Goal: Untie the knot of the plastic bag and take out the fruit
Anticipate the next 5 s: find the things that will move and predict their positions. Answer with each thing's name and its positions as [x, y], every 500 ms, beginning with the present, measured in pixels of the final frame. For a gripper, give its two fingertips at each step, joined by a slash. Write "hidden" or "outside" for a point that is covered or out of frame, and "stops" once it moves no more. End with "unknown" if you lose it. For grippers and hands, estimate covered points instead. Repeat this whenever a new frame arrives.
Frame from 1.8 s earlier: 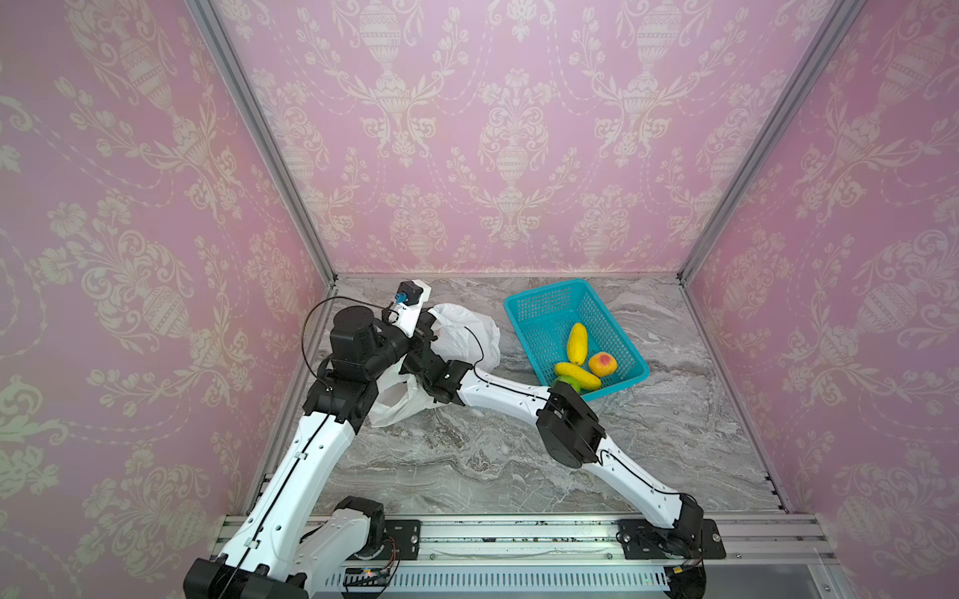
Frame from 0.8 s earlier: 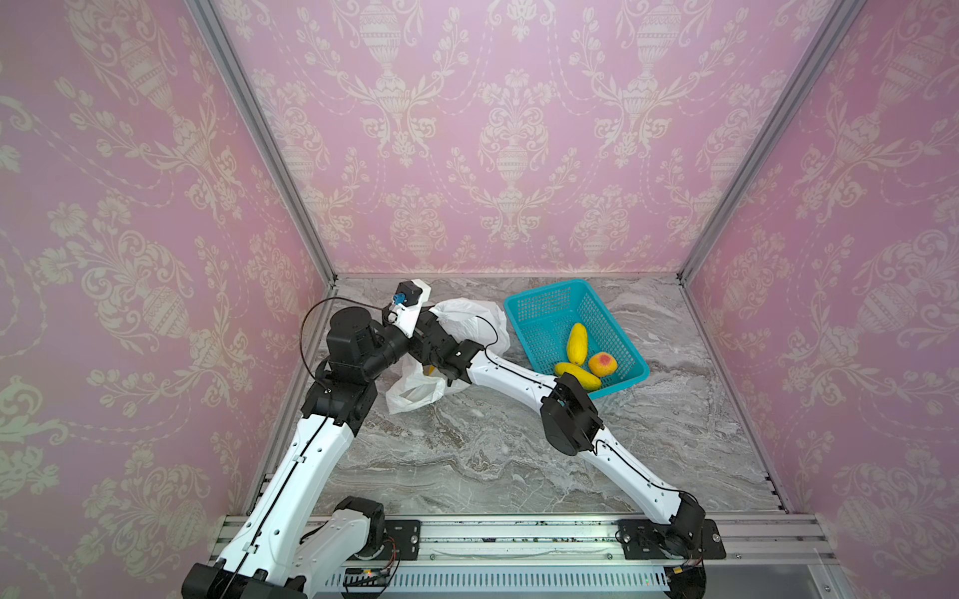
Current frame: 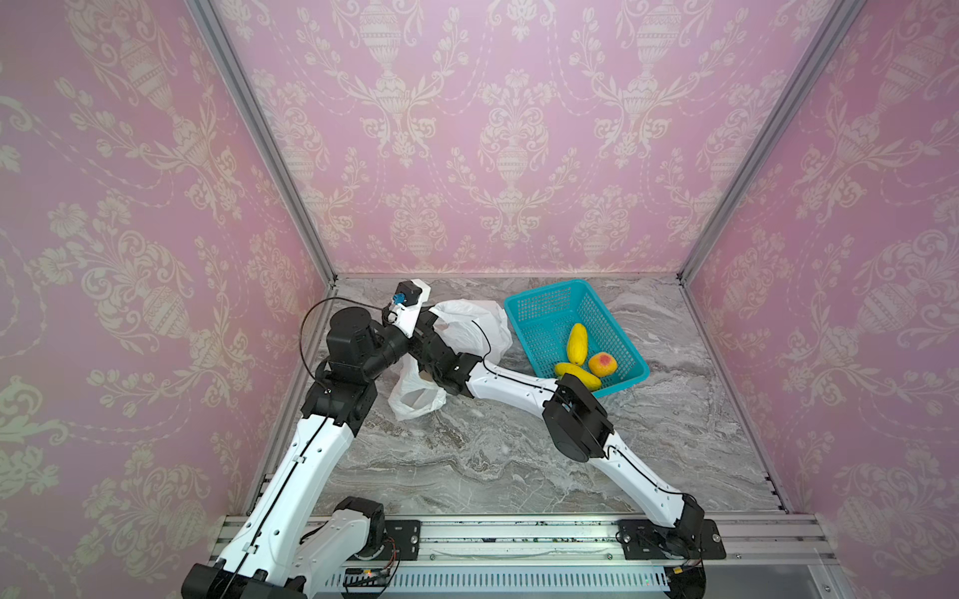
round yellow fruit: hidden hidden hidden [436, 365] [471, 374] [525, 359] [586, 348] [573, 350] [554, 340] [548, 335] [548, 335]
robot's right gripper: [407, 341]/[423, 331] [405, 342]/[419, 331] [426, 335]/[441, 324] [431, 361]/[448, 347] [461, 388]/[478, 370] [514, 370]/[532, 356] [595, 341]/[616, 343] [560, 351]/[583, 351] [558, 350]/[591, 350] [542, 364]/[565, 353] [435, 466]/[448, 437]

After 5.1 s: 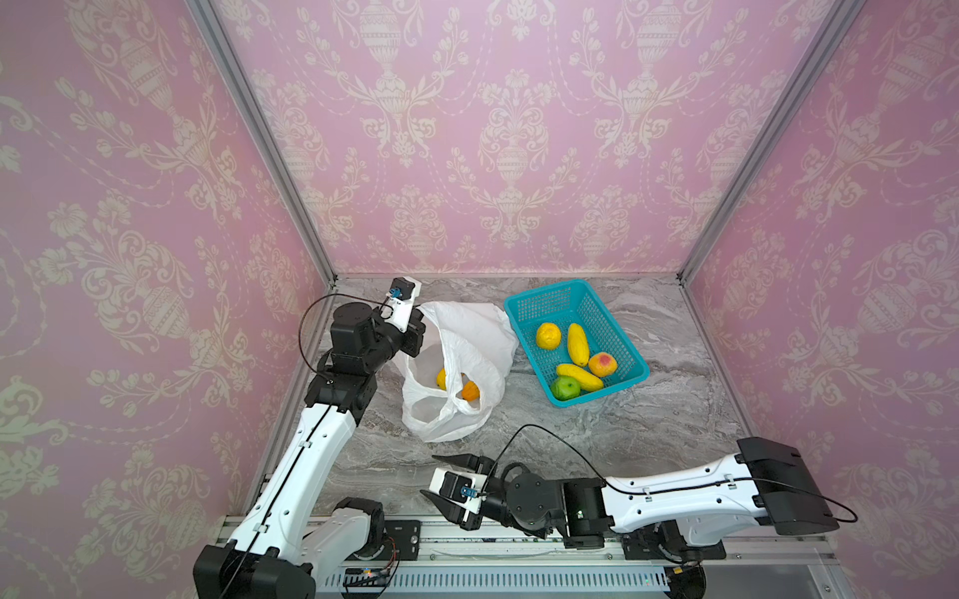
white plastic bag: [456, 367] [456, 367] [456, 367] [454, 364] [452, 360] [451, 356] [446, 346] [440, 343] [432, 352] [423, 360] [420, 366]
green and orange papaya: [472, 389] [472, 389] [475, 388] hidden hidden hidden hidden hidden hidden [435, 335] [466, 334]
oblong orange-yellow fruit: [450, 373] [451, 370] [451, 368] [452, 365] [453, 361] [456, 356] [448, 345] [436, 341] hidden hidden hidden
robot's right gripper: [422, 488]/[433, 457] [438, 409]/[450, 397] [461, 406]/[473, 398] [465, 398]/[480, 389] [447, 385]/[462, 380] [460, 370]/[487, 368] [473, 361]/[494, 361] [458, 349]/[472, 347] [400, 341]/[413, 332] [414, 351]/[425, 342] [440, 338]/[454, 329]

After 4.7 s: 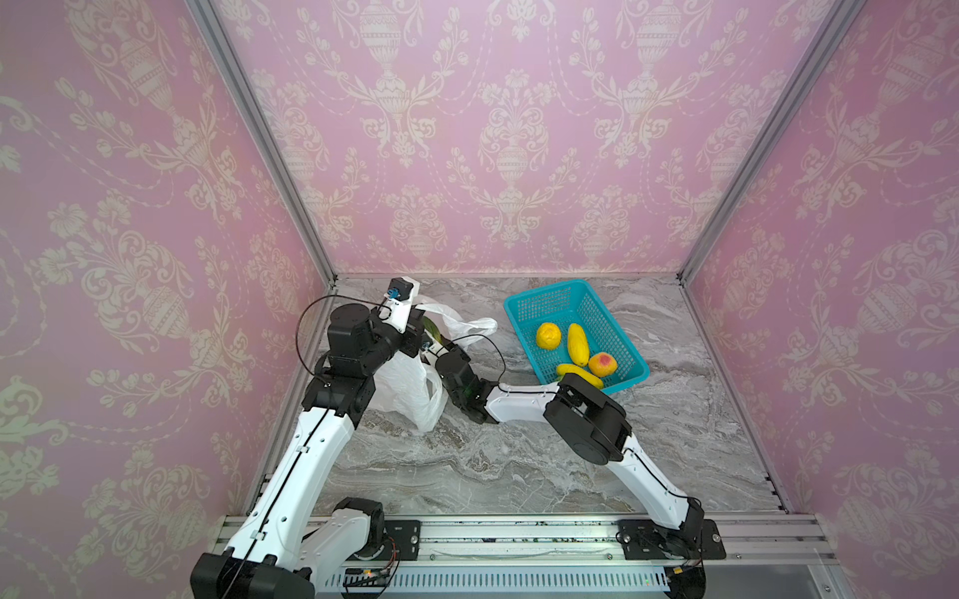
green and orange papaya: [435, 335] [486, 333] [538, 331] [589, 336] [595, 348] [591, 355] stops
robot's right gripper: [429, 345]/[440, 337] [444, 346]/[458, 335] [514, 350]/[529, 343] [587, 344]/[602, 344] [584, 356]/[599, 357] [581, 355]/[610, 357] [561, 365]/[577, 357] [465, 426]/[474, 409] [427, 415]/[434, 404] [430, 361]/[439, 356] [415, 376]/[432, 366]

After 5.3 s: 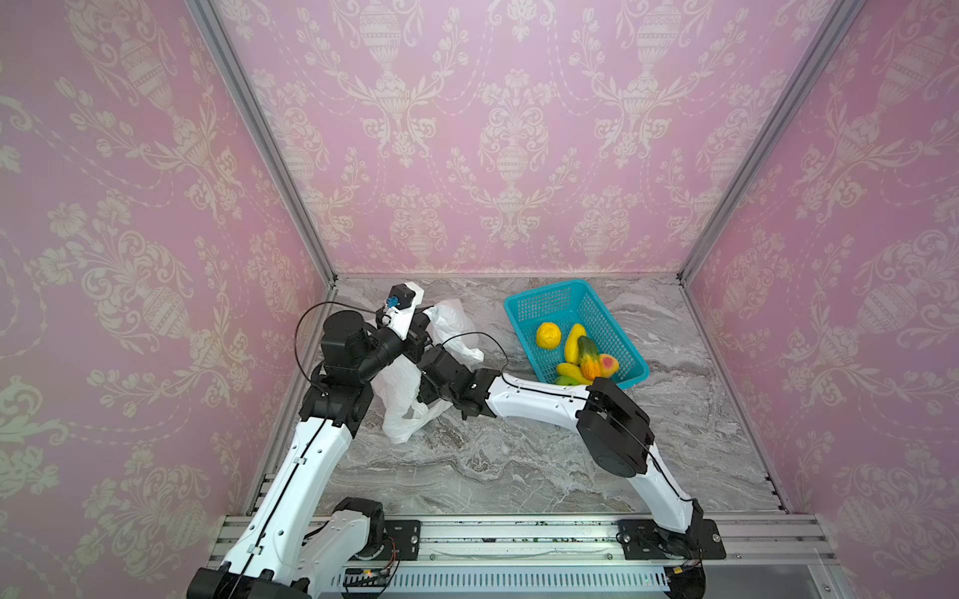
bumpy red fruit: hidden hidden hidden hidden hidden [440, 355] [453, 355] [536, 337] [601, 334] [577, 345] [557, 349]
robot's right gripper: [412, 378]/[434, 366] [418, 371]/[442, 360] [423, 356]/[443, 348] [425, 356]/[436, 348] [397, 354]/[408, 342] [429, 352]/[440, 340] [451, 361]/[464, 348] [528, 344]/[544, 336] [592, 338]/[609, 337] [572, 349]/[587, 348] [563, 348]/[591, 347]

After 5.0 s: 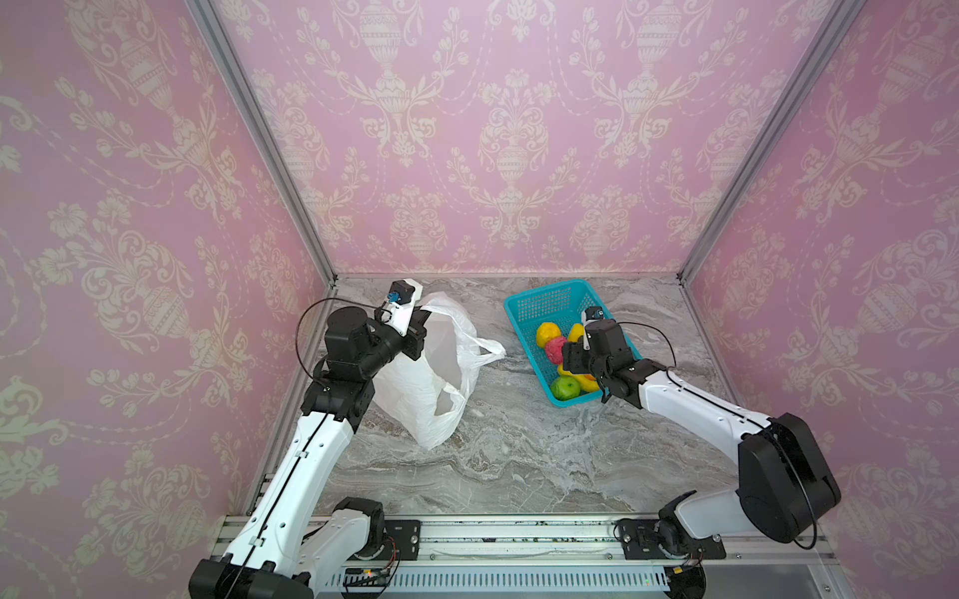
oblong orange-yellow fruit: hidden hidden hidden hidden [423, 391] [428, 385] [436, 378] [473, 363] [537, 341] [588, 323] [565, 333]
robot's right gripper: [563, 349]/[591, 348] [551, 356]/[569, 349] [466, 409]/[472, 398] [441, 376]/[445, 373] [416, 389]/[434, 375] [399, 401]/[423, 385] [424, 400]/[434, 393] [462, 382]/[472, 373] [533, 365]/[544, 358] [578, 342]/[589, 342] [558, 344]/[578, 344]

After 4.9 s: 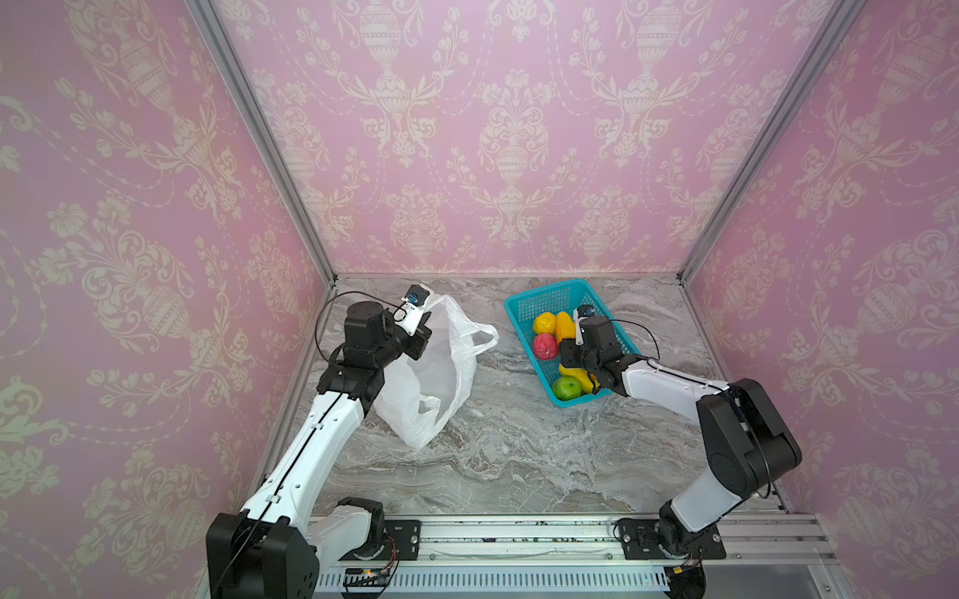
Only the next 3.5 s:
white plastic bag: [429, 368] [442, 339] [449, 323] [437, 316] stops
teal plastic basket: [575, 340] [579, 340] [581, 340] [581, 340] [581, 340] [580, 339] [568, 332] [557, 326]
round yellow fruit: [545, 325] [543, 323] [541, 322] [541, 322] [541, 322] [539, 322] [525, 317] [513, 314]
green and orange papaya: hidden hidden [596, 354] [596, 353] [596, 353] [595, 352] [585, 346] [575, 340]
bumpy red fruit: [545, 346] [545, 345] [545, 344] [545, 344] [545, 344] [544, 344] [531, 339] [520, 335]
oblong orange-yellow fruit: [565, 332] [565, 337] [565, 340] [565, 340] [565, 340] [564, 339] [551, 333] [540, 328]
oblong yellow fruit: hidden hidden [581, 340] [581, 340] [581, 340] [580, 339] [568, 331] [557, 325]
yellow banana: [578, 376] [584, 375] [587, 374] [587, 374] [587, 374] [586, 373] [575, 366] [565, 358]
peach: hidden hidden hidden [614, 362] [614, 362] [613, 361] [604, 356] [594, 351]
round green fruit: [566, 388] [574, 388] [578, 388] [578, 388] [578, 388] [577, 386] [566, 378] [556, 371]
robot's left gripper: [428, 314]/[429, 314] [434, 253]/[435, 254] [442, 282]/[450, 287] [386, 266]/[429, 272] [322, 358]/[363, 337] [339, 394]/[378, 382] [349, 376]/[386, 366] [364, 361]/[400, 356]
robot's right gripper: [560, 345]/[576, 345] [566, 337]/[592, 338] [582, 333]/[615, 335] [616, 329]/[655, 342] [688, 322]/[728, 348] [665, 382]/[700, 405] [625, 359]/[661, 367] [619, 355]/[655, 360]

